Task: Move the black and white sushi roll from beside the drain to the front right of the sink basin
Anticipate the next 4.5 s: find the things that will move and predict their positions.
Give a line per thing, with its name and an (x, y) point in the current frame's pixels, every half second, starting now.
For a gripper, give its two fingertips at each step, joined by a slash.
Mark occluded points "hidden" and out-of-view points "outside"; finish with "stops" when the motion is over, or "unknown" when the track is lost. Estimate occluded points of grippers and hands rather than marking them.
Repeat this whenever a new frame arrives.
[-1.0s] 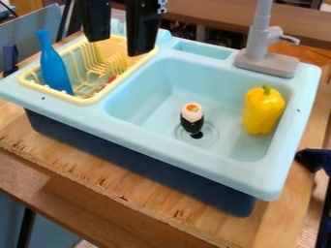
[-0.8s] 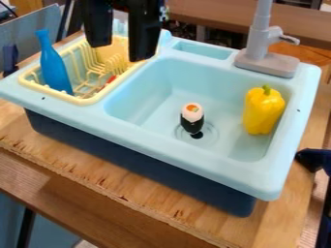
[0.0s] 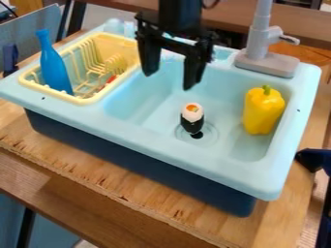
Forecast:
black and white sushi roll: (192, 119) (192, 119) (192, 119) (191, 118) (191, 120) (202, 130) (213, 140) (216, 141) stops
black robot gripper: (150, 75)/(188, 89) (159, 91)/(198, 103) (167, 113)/(205, 124) (172, 122)/(205, 131) (179, 127)/(203, 133) (189, 137)/(214, 144) (200, 146)/(225, 154) (187, 128)/(228, 144) (162, 59)/(214, 78) (162, 53)/(213, 72)

